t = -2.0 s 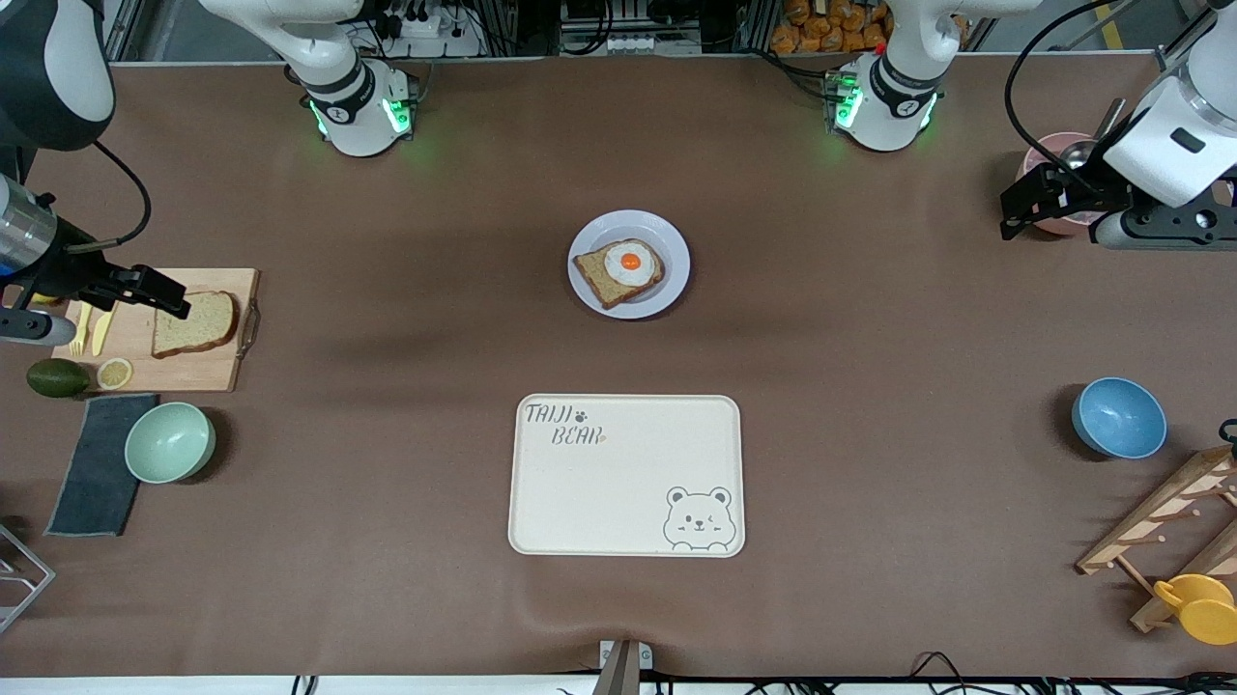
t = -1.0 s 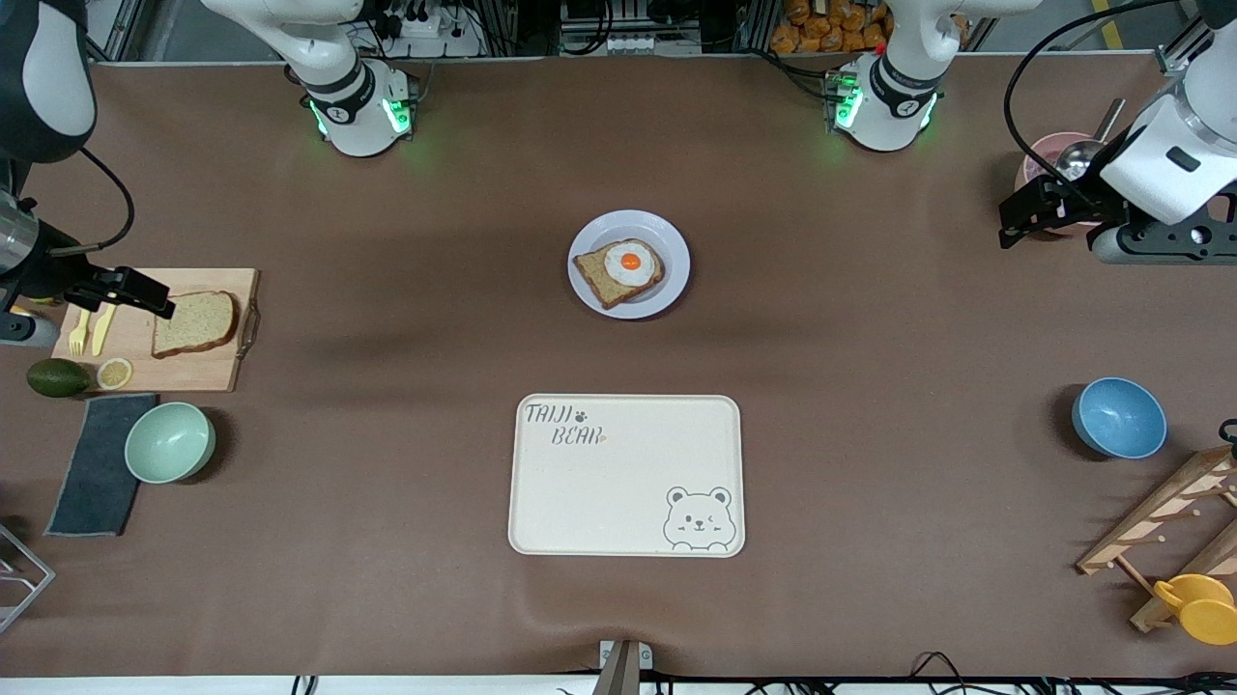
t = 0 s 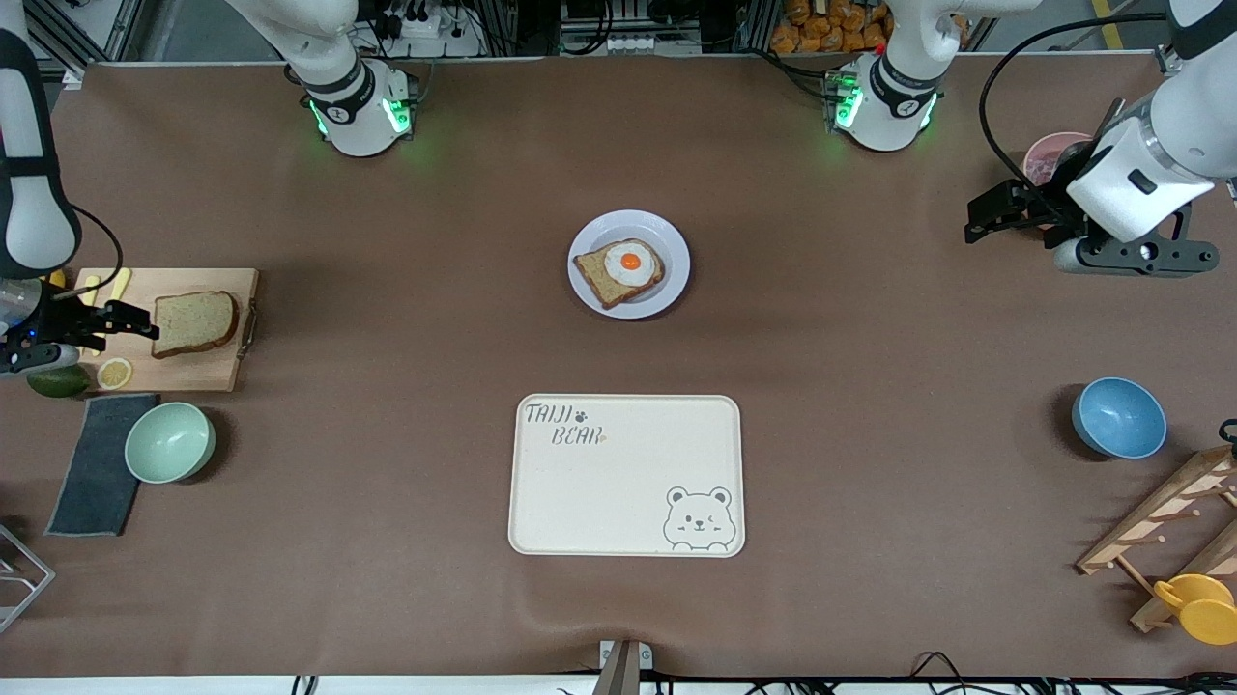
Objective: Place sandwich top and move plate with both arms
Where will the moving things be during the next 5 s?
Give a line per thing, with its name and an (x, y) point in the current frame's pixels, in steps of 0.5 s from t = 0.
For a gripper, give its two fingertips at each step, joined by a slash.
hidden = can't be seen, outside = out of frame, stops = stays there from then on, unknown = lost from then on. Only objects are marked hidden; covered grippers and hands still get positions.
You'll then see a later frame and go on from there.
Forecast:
plain bread slice: (193, 322) (193, 322) (193, 322) (193, 322) (193, 323) (196, 331) (244, 332) (326, 330) (408, 327) (512, 304) (582, 261)
robot's left gripper: (970, 237)/(1042, 241) (966, 238)/(1037, 242) (963, 239)/(1034, 244) (929, 243)/(992, 249) (913, 239)/(974, 252) (908, 233)/(945, 257) (852, 234)/(867, 257) (782, 234)/(800, 256) (754, 252)/(773, 271) stops
robot's right gripper: (105, 344)/(155, 333) (115, 352)/(155, 340) (131, 352)/(162, 340) (145, 347)/(166, 339) (159, 344)/(163, 342) (150, 348)/(153, 347) (182, 360)/(184, 358) (276, 368)/(278, 366) (366, 350)/(369, 349) (480, 320)/(482, 320) (548, 270)/(551, 270)

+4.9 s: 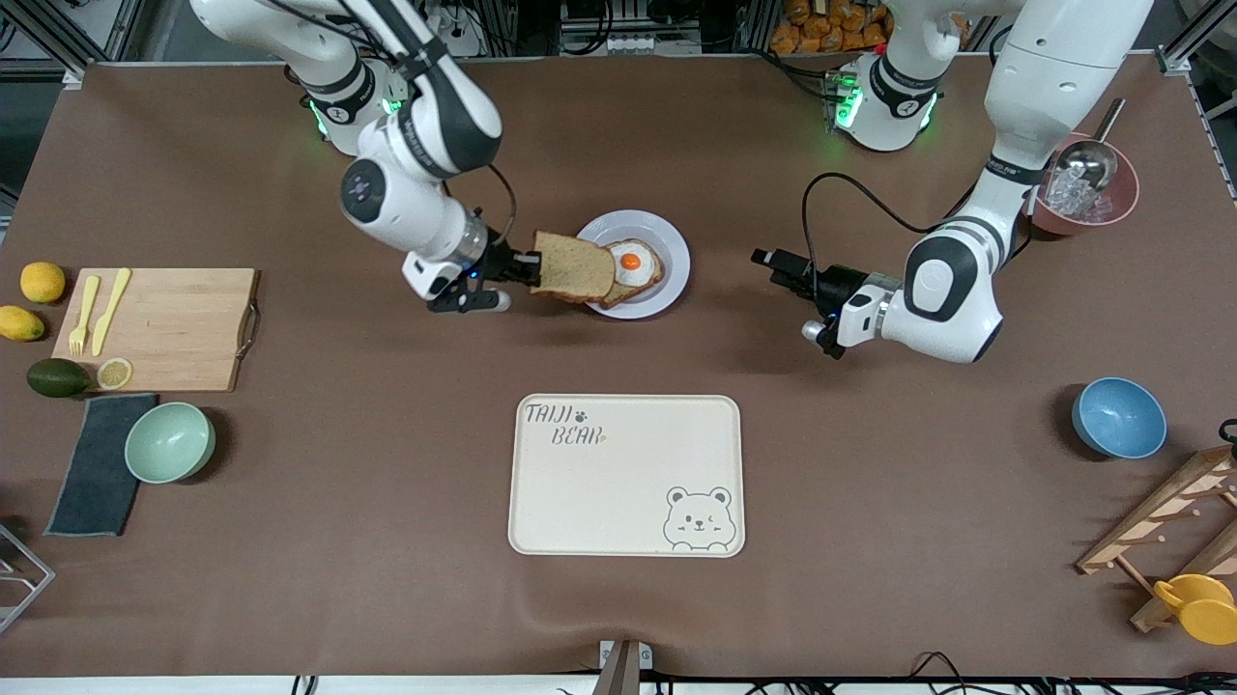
plain bread slice: (574, 268) (619, 229) (624, 241) (628, 253) stops
robot's left gripper: (752, 256)/(770, 274) (744, 261)/(756, 280) (719, 265)/(733, 283) (709, 271)/(720, 288) (691, 270)/(706, 286) (683, 272)/(696, 289) (676, 265)/(688, 285) (675, 262)/(687, 285) (666, 257)/(678, 279) (665, 255)/(676, 276) (663, 264)/(667, 270)
robot's right gripper: (535, 280)/(538, 279) (583, 238)/(586, 238) (581, 253)/(584, 253) (586, 259)/(605, 260) (556, 268)/(600, 274) (429, 317)/(477, 331) (299, 356)/(349, 371) (235, 359)/(286, 373) (137, 368)/(203, 374) (116, 300)/(191, 302) (81, 270)/(158, 274)

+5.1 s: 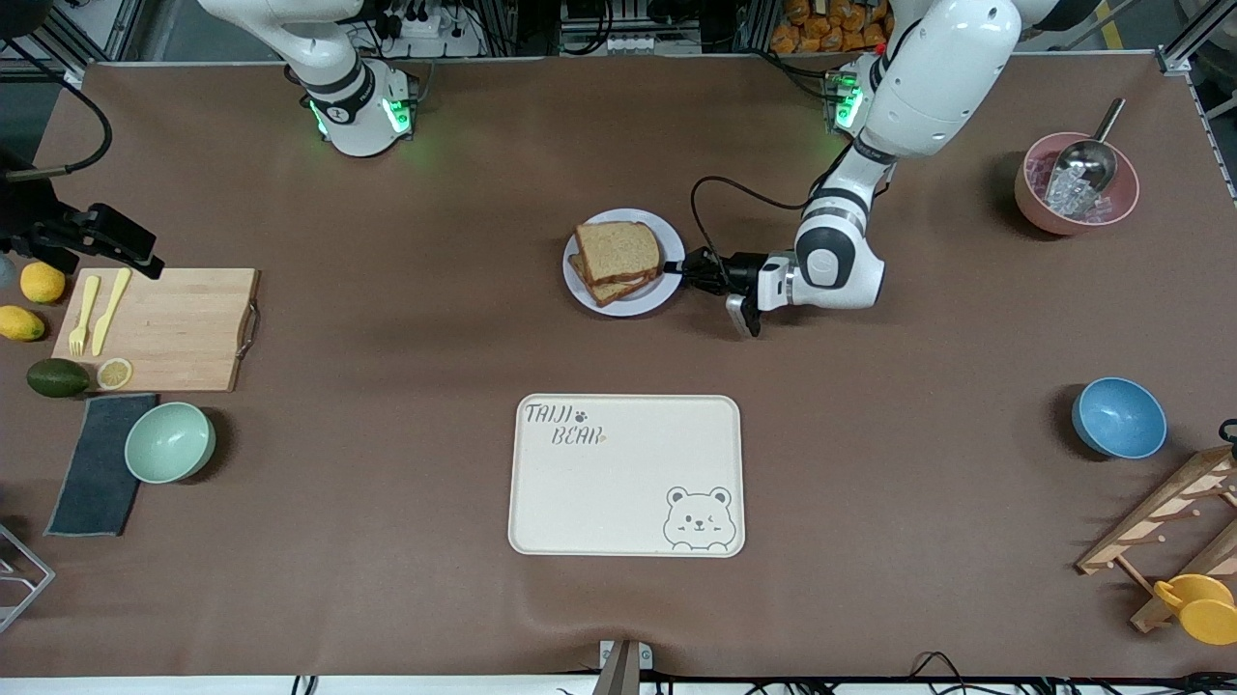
plain bread slice: (618, 253) (615, 255) (615, 271) (615, 289) (617, 327) (620, 385) (624, 443) (620, 467) (608, 462) stops
white round plate: (624, 263) (623, 264) (623, 280) (624, 299) (627, 335) (631, 390) (636, 444) (632, 468) (621, 465) stops
bread slice with fried egg: (615, 270) (613, 274) (613, 291) (614, 312) (618, 349) (625, 404) (633, 460) (629, 483) (616, 481) stops
robot's left gripper: (664, 267)/(665, 269) (663, 268)/(663, 269) (665, 281)/(665, 282) (669, 292)/(670, 293) (667, 321)/(668, 322) (681, 375)/(681, 375) (681, 426)/(681, 426) (664, 437)/(664, 436) (660, 440)/(663, 438) (677, 446)/(687, 438) (696, 438)/(709, 428)

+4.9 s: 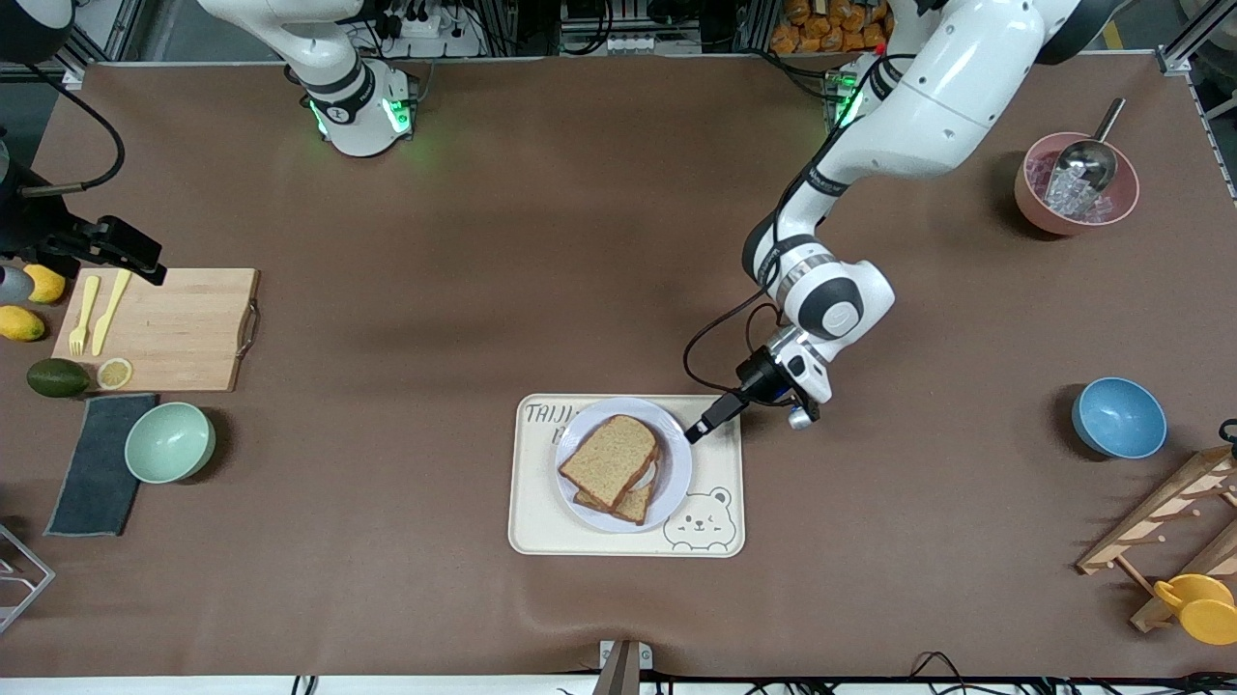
robot's left gripper: (689, 440)/(701, 431) (744, 432)/(764, 417) (807, 447)/(835, 433) (855, 459)/(895, 451) (905, 469)/(951, 466) (899, 470)/(946, 472) (908, 445)/(954, 454) (931, 391)/(985, 401) (983, 316)/(1050, 328) (1024, 258)/(1101, 267) (1010, 246)/(1094, 256)

